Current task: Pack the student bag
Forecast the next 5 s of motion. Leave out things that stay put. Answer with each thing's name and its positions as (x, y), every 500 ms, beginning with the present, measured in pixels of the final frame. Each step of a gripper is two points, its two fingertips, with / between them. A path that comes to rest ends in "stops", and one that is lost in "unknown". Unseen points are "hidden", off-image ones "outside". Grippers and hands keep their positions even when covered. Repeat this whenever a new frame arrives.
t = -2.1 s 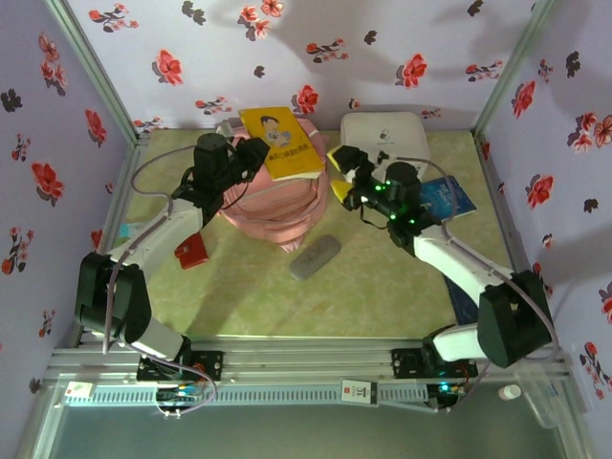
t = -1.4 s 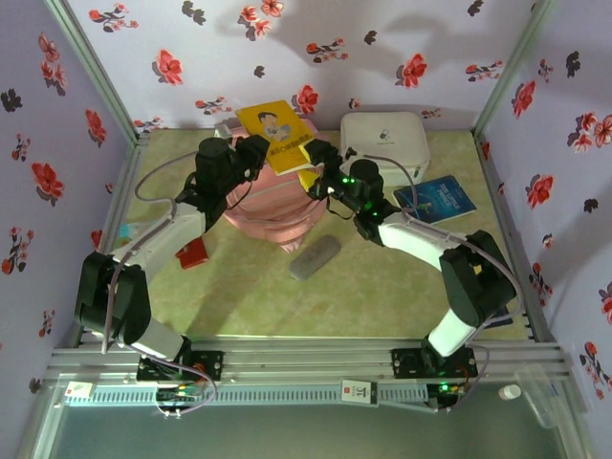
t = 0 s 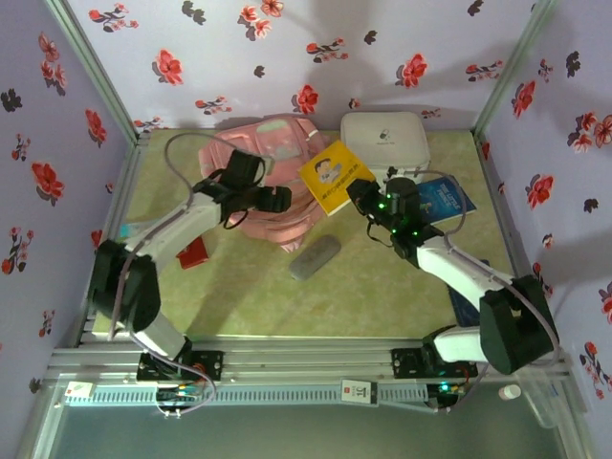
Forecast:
yellow book: (338, 177) (358, 188) (360, 193) (359, 195) (359, 195) (361, 196) (366, 205) (317, 194) hidden hidden (269, 175)
robot's left gripper: (258, 195)/(286, 198) (273, 189)/(290, 203) (272, 190)/(285, 205) (276, 194)/(284, 205) (280, 193)/(281, 194) (278, 173)/(280, 173) (276, 159)/(278, 160) (273, 152)/(275, 152) (269, 147)/(270, 148) (267, 146)/(268, 147) (260, 149)/(261, 149)
robot's right gripper: (349, 185)/(351, 187) (368, 194)/(370, 196) (371, 198)/(373, 200) (371, 200)/(372, 202) (371, 201)/(372, 203) (374, 203)/(375, 205) (378, 212)/(379, 214) (332, 197)/(334, 199) (302, 172)/(304, 174) (283, 170)/(284, 173) (292, 175)/(299, 187)

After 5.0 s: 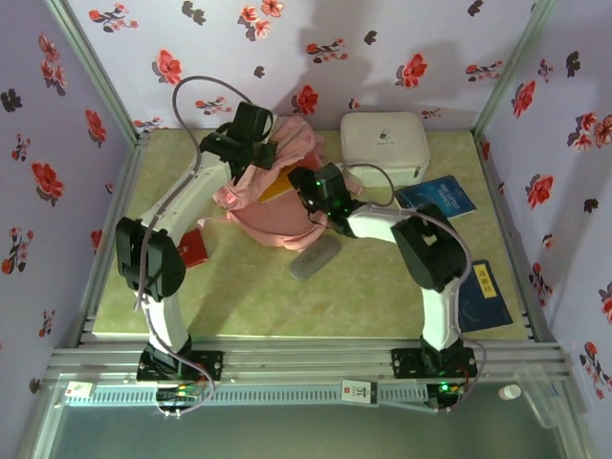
pink backpack: (274, 181) (261, 187) (258, 187) stops
blue Little Prince book: (435, 203) (435, 203) (435, 203) (435, 203) (425, 216) (412, 232) (405, 242) (402, 244) (393, 249) stops
robot's left gripper: (260, 149)/(261, 149) (241, 173)/(261, 178) (227, 190)/(261, 188) (234, 193)/(268, 191) (243, 195)/(276, 195) (284, 190)/(315, 193) (317, 201)/(347, 207) (313, 200)/(344, 206) (317, 200)/(347, 205) (354, 222)/(378, 229) (361, 237)/(378, 241)
robot's right gripper: (292, 175)/(299, 187) (358, 185)/(376, 200) (392, 190)/(415, 204) (396, 199)/(414, 213) (392, 212)/(408, 228) (386, 231)/(407, 247) (394, 212)/(413, 226) (376, 225)/(394, 236) (366, 233)/(383, 244) (405, 240)/(422, 255) (406, 253)/(417, 263)

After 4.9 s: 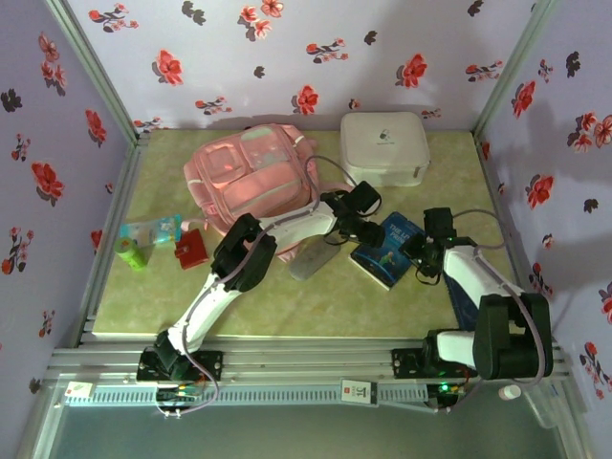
blue Little Prince book: (390, 251) (389, 249) (387, 248) (390, 245) (389, 245) (391, 244) (366, 224) (316, 184) (301, 155) stops
robot's left gripper: (361, 237)/(378, 241) (363, 239)/(377, 242) (363, 238)/(375, 239) (368, 231)/(378, 230) (366, 234)/(375, 233) (369, 238)/(375, 237) (360, 231)/(363, 231) (303, 188)/(306, 187) (287, 166)/(289, 164) stops
robot's right gripper: (406, 251)/(418, 263) (402, 256)/(409, 264) (401, 255)/(407, 262) (399, 253)/(405, 260) (399, 253)/(405, 259) (399, 252)/(404, 258) (393, 232)/(407, 247) (381, 190)/(392, 210) (350, 167)/(350, 191) (318, 166)/(316, 191) (319, 166)/(318, 177)

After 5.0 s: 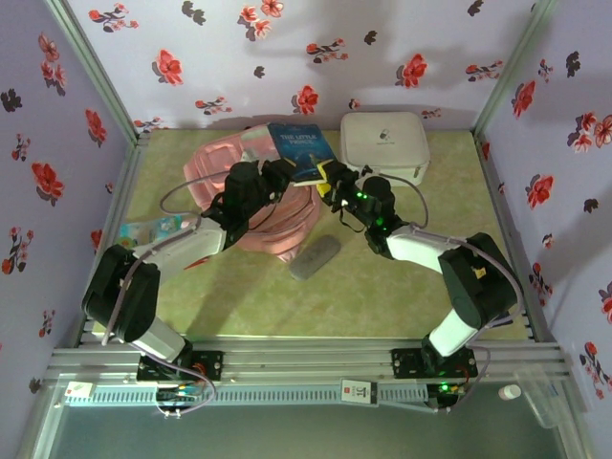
blue Little Prince book: (303, 154) (315, 170) (351, 182) (363, 190) (365, 193) (369, 193) (351, 199) (314, 202) (292, 191) (273, 178) (268, 174)
robot's left gripper: (292, 165)/(293, 163) (276, 188)/(289, 174) (254, 195)/(286, 200) (262, 202)/(282, 215) (264, 203)/(272, 211) (267, 197)/(268, 198) (263, 163)/(265, 163) stops
robot's right gripper: (319, 166)/(318, 177) (326, 180)/(327, 182) (359, 192)/(360, 194) (371, 202)/(372, 204) (370, 206)/(372, 207) (379, 206)/(380, 207) (362, 212)/(363, 213) (325, 213)/(326, 215) (305, 198)/(306, 200) (284, 187)/(286, 190) (275, 184)/(280, 192)

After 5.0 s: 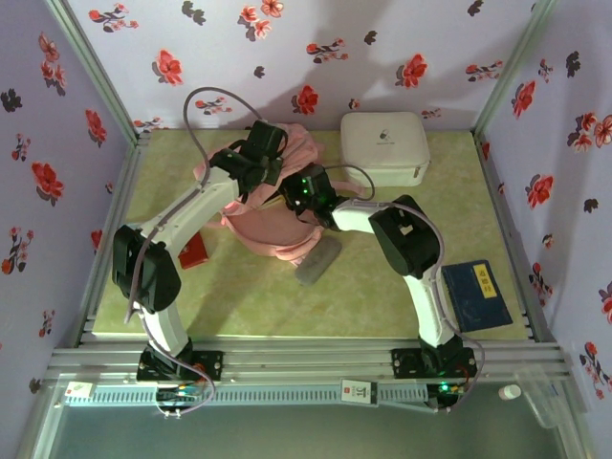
navy book with yellow label: (476, 296) (476, 296) (476, 296) (476, 296) (476, 296) (476, 296) (445, 265) (422, 249) (418, 247) (406, 247) (397, 247)
robot's left gripper: (261, 161)/(262, 161) (259, 169)/(261, 169) (251, 187)/(276, 190) (246, 183)/(281, 185) (253, 185)/(286, 186) (255, 186)/(288, 187) (257, 187)/(290, 189) (275, 188)/(308, 191) (306, 199)/(337, 203) (332, 213)/(360, 215) (346, 221)/(369, 222)
robot's right gripper: (275, 184)/(280, 192) (297, 196)/(306, 208) (355, 206)/(378, 217) (409, 221)/(438, 241) (432, 249)/(458, 274) (430, 259)/(453, 285) (410, 230)/(428, 254) (388, 212)/(407, 234) (414, 223)/(436, 245) (398, 235)/(419, 257) (400, 230)/(418, 247)

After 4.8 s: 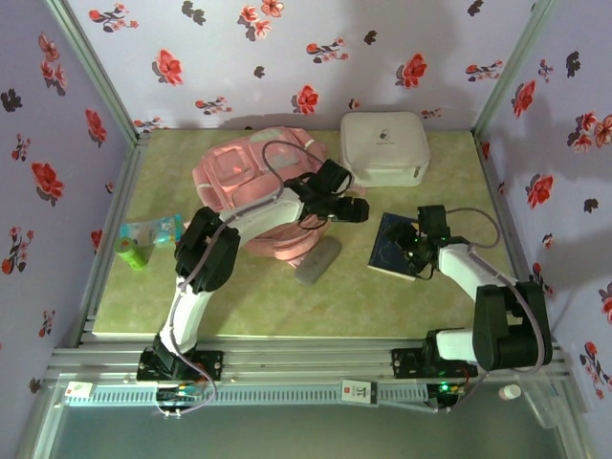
navy book with yellow label: (398, 247) (397, 246) (396, 246) (393, 244) (389, 241) (389, 237) (379, 226) (349, 202) (320, 178) (293, 165) (284, 157)
robot's left gripper: (340, 214)/(364, 215) (361, 232)/(381, 233) (368, 239)/(381, 239) (369, 241)/(379, 241) (366, 237)/(374, 234) (370, 230)/(378, 227) (374, 232)/(380, 230) (370, 232)/(372, 231) (322, 189)/(324, 188) (285, 176)/(287, 175) (280, 166)/(281, 164)
robot's right gripper: (390, 236)/(407, 257) (415, 241)/(425, 249) (414, 249)/(421, 255) (408, 247)/(415, 253) (404, 243)/(410, 249) (403, 241)/(409, 247) (396, 238)/(402, 244) (395, 234)/(405, 245) (385, 210)/(398, 229) (340, 188)/(348, 209) (300, 171)/(303, 191)

